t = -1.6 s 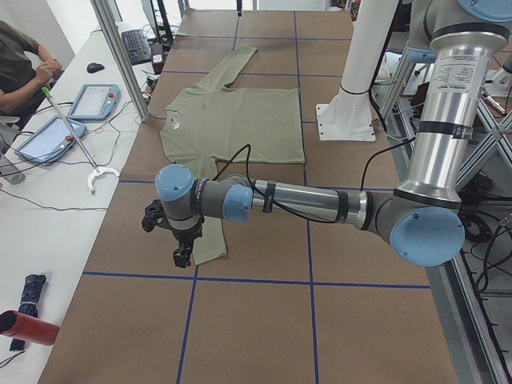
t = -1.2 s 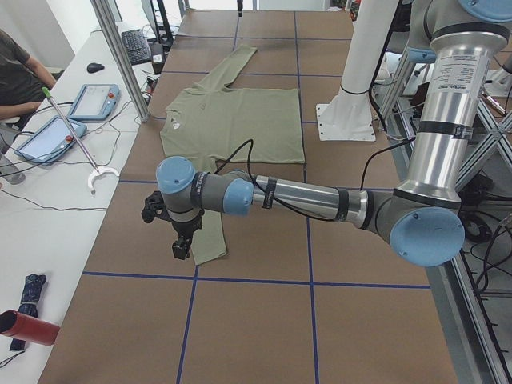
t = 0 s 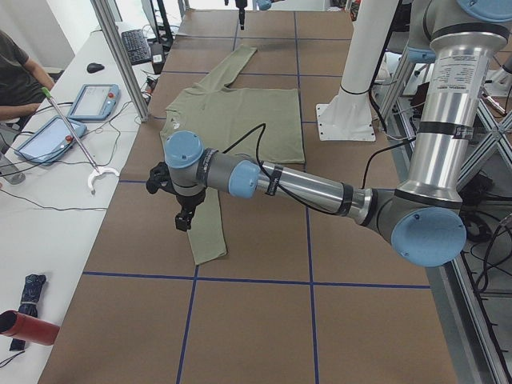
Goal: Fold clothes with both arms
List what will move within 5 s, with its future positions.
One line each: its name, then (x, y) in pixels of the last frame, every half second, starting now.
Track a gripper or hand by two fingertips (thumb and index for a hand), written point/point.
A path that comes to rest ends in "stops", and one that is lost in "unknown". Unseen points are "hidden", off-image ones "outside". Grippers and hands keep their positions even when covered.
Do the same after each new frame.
robot's right gripper: (243, 32)/(244, 25) (241, 42)/(244, 36) (241, 46)/(245, 40) (243, 48)/(246, 43) (244, 50)/(246, 46) (244, 50)/(245, 47) (244, 48)/(244, 48) (239, 47)/(239, 47) (225, 62)/(225, 62) (207, 89)/(208, 89) (210, 119)/(210, 119)

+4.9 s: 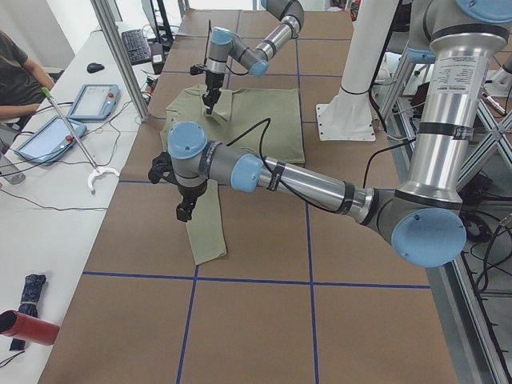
robot's left gripper: (188, 217)/(201, 193) (189, 218)/(201, 193) (189, 218)/(201, 193) (188, 217)/(201, 193) (194, 214)/(206, 191) (198, 247)/(206, 223) (198, 264)/(205, 242) (198, 264)/(205, 244) (199, 265)/(205, 247) stops
robot's right gripper: (209, 114)/(210, 114) (215, 132)/(216, 132) (214, 137)/(215, 137) (213, 141)/(216, 138) (204, 132)/(210, 128) (208, 105)/(215, 102) (213, 96)/(218, 93) (214, 96)/(220, 93) (215, 94)/(220, 91) stops

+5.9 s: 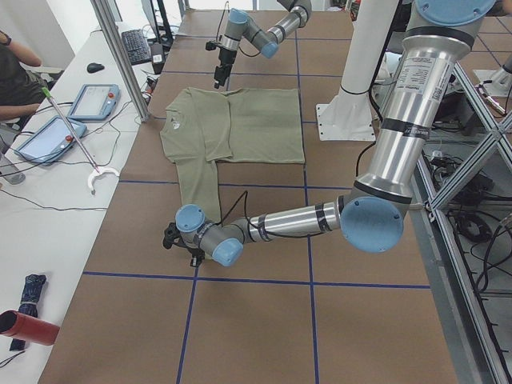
olive green long-sleeve shirt: (225, 141) (227, 137) (229, 133) (231, 129) (233, 126) stops
robot's left gripper: (202, 257)/(202, 256) (201, 222)/(201, 221) (201, 146)/(201, 146) (203, 86)/(203, 86) (207, 75)/(206, 75) (215, 77)/(215, 77) (218, 80)/(216, 75) (230, 78)/(228, 68) (247, 83)/(245, 72) (255, 96)/(254, 85) (258, 104)/(257, 92)
robot's right gripper: (217, 89)/(222, 87) (215, 81)/(221, 78) (216, 57)/(221, 54) (223, 38)/(227, 34) (228, 32)/(231, 27) (229, 32)/(232, 27) (228, 33)/(232, 29) (231, 40)/(235, 36) (249, 66)/(254, 63) (277, 86)/(282, 82) (287, 90)/(293, 86)

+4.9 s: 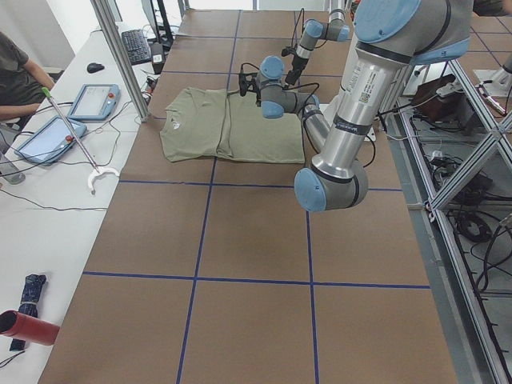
robot's left gripper: (257, 103)/(257, 92) (258, 105)/(257, 92) (258, 107)/(257, 94) (258, 107)/(257, 94) (258, 106)/(257, 93) (258, 111)/(257, 97) (269, 129)/(267, 117) (287, 152)/(283, 140) (299, 162)/(294, 151) (306, 164)/(301, 155) (306, 163)/(303, 158)
robot's right gripper: (286, 90)/(292, 86) (289, 90)/(296, 86) (291, 92)/(297, 88) (292, 92)/(297, 89) (296, 92)/(296, 92) (298, 89)/(298, 89) stops

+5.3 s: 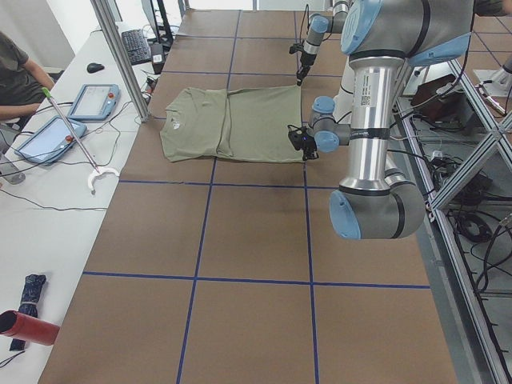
olive green long-sleeve shirt: (234, 125) (238, 122) (241, 119) (240, 118) (233, 119) (225, 120) (218, 120) (215, 120) stops
hand on the left: (38, 104)/(44, 106) (38, 104)/(44, 106) (38, 104)/(44, 106) (38, 104)/(44, 106) (39, 103)/(44, 105) (39, 102)/(45, 104) (44, 95)/(49, 97) (62, 70)/(66, 72) (62, 70)/(66, 72) (56, 77)/(61, 79) (47, 88)/(51, 91)
robot's left gripper: (304, 160)/(304, 160) (308, 150)/(308, 150) (317, 140)/(317, 140) (315, 129)/(315, 129) (280, 127)/(280, 127) (245, 131)/(245, 131) (215, 135)/(215, 135) (198, 143)/(198, 143) (194, 150)/(194, 150) (192, 151)/(192, 151) (190, 152)/(190, 152)
robot's right gripper: (299, 86)/(299, 86) (303, 86)/(303, 86) (311, 79)/(311, 79) (302, 74)/(302, 74) (277, 75)/(277, 75) (246, 71)/(246, 71) (224, 69)/(224, 69) (210, 75)/(210, 75) (206, 80)/(206, 79) stops

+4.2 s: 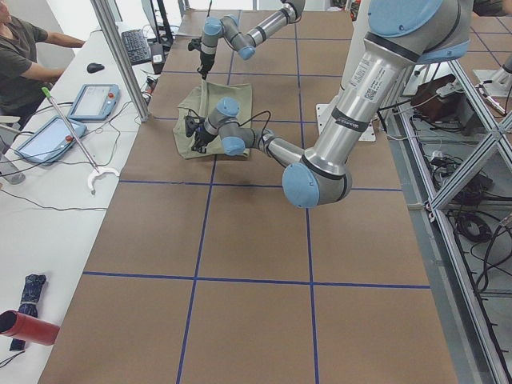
olive green long-sleeve shirt: (214, 121) (214, 121) (214, 121) (214, 121) (214, 121) (214, 121) (214, 121) (214, 121) (214, 121) (219, 117) (225, 113)
hand on the left: (62, 70)/(66, 72) (52, 81)/(57, 84) (43, 93)/(48, 95) (28, 105)/(33, 108) (16, 109)/(22, 114) (17, 106)/(23, 112) (17, 102)/(23, 110) (15, 99)/(21, 106) (17, 99)/(22, 107) (18, 98)/(24, 106) (20, 97)/(25, 104)
hand on the right: outside outside outside (43, 88)/(47, 94) (21, 105)/(26, 113) (20, 102)/(23, 110) (17, 98)/(21, 106) (12, 92)/(17, 99) (14, 93)/(18, 99) (17, 91)/(22, 98) (21, 89)/(25, 96)
robot's left gripper: (193, 150)/(193, 150) (191, 152)/(191, 152) (189, 152)/(189, 152) (187, 153)/(187, 151) (185, 156)/(185, 151) (185, 157)/(185, 151) (185, 157)/(185, 151) (185, 158)/(185, 151) (185, 158)/(185, 151) (187, 149)/(187, 142) (208, 145)/(208, 137)
robot's right gripper: (205, 80)/(205, 80) (205, 81)/(205, 81) (205, 81)/(205, 81) (204, 81)/(205, 81) (207, 80)/(212, 77) (233, 78)/(239, 75) (245, 84)/(252, 81) (247, 87)/(255, 85) (249, 88)/(252, 86) (253, 83)/(253, 83) (264, 79)/(264, 79)

